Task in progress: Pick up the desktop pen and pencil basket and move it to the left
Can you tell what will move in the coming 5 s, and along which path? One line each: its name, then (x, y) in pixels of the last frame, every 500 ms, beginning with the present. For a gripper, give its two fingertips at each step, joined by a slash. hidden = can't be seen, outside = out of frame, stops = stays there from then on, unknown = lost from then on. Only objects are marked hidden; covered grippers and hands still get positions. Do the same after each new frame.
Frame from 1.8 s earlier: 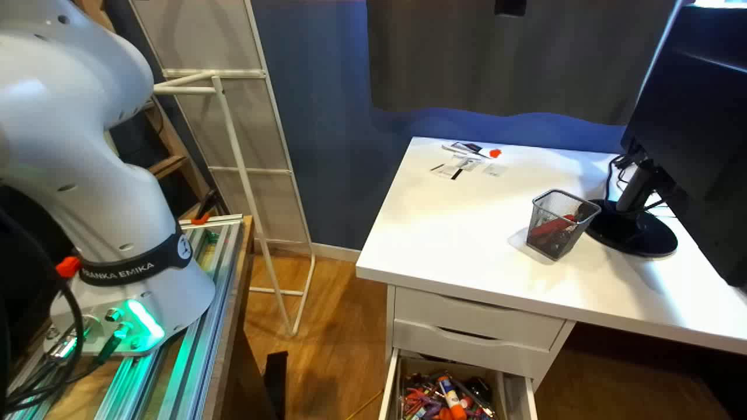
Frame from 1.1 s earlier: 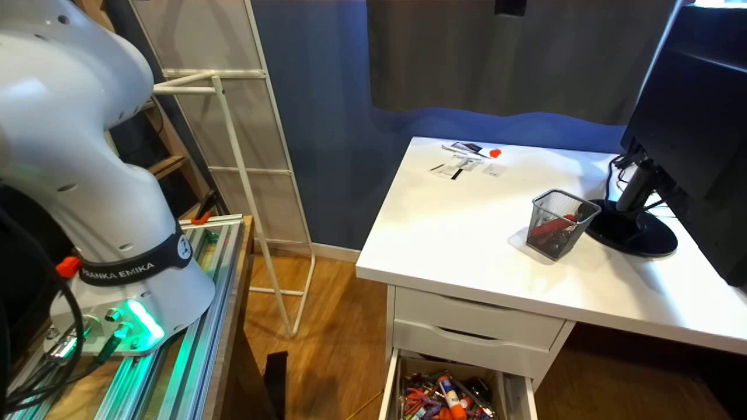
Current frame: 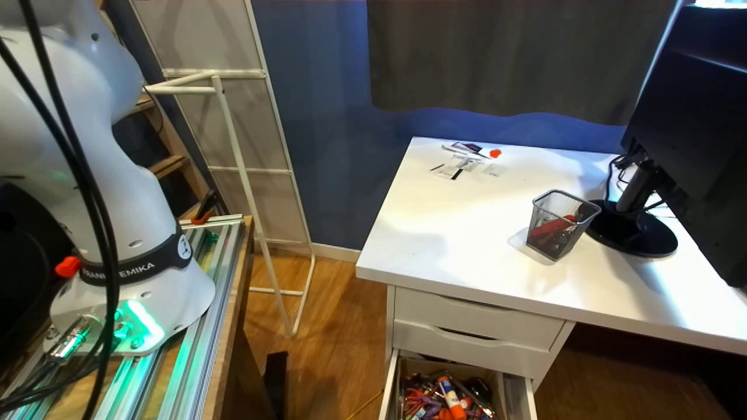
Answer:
gripper: outside outside (669, 56)/(584, 74) (608, 106)/(547, 109) (593, 119)/(538, 119) (570, 145)/(521, 139) (545, 172)/(504, 158) (545, 188)/(506, 171) (550, 197)/(517, 183) (545, 203)/(530, 197) (546, 202)/(543, 201)

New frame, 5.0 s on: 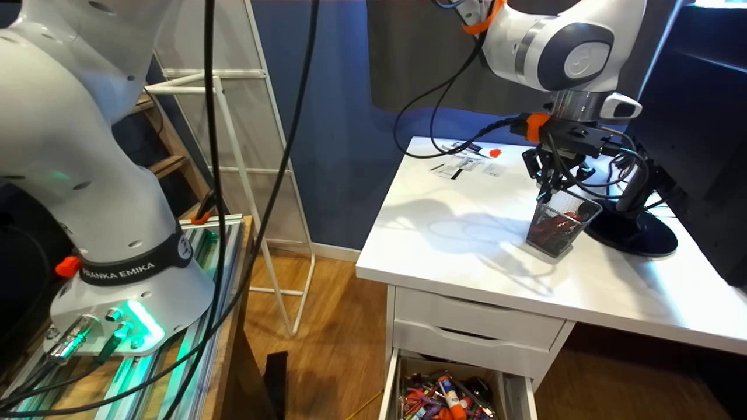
black mesh pen basket: (561, 223) (558, 189) (579, 135) (574, 133) (570, 131) (563, 131) (554, 129) (542, 130) (530, 141) (526, 149) (524, 153)
gripper: (546, 202)/(543, 201) (549, 169)/(545, 169) (563, 114)/(559, 115) (558, 108)/(554, 108) (555, 112)/(551, 113) (550, 115)/(547, 116) (552, 116)/(550, 117) (532, 122)/(530, 123) (524, 135)/(523, 136) (521, 142)/(520, 143) (526, 134)/(520, 142)

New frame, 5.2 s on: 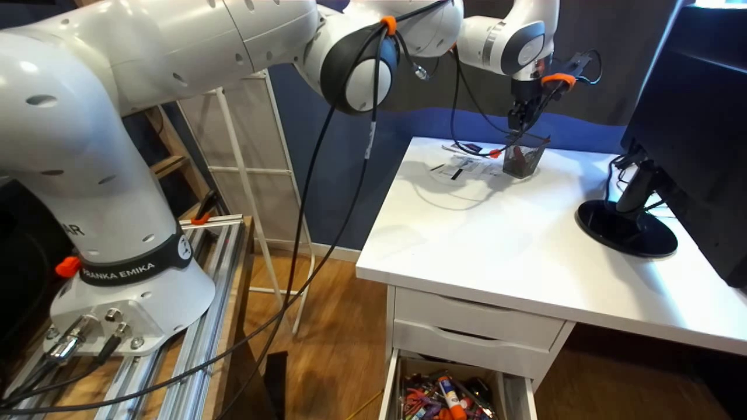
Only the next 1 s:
gripper: (529, 123)/(519, 136) (521, 96)/(500, 113) (529, 93)/(500, 106)

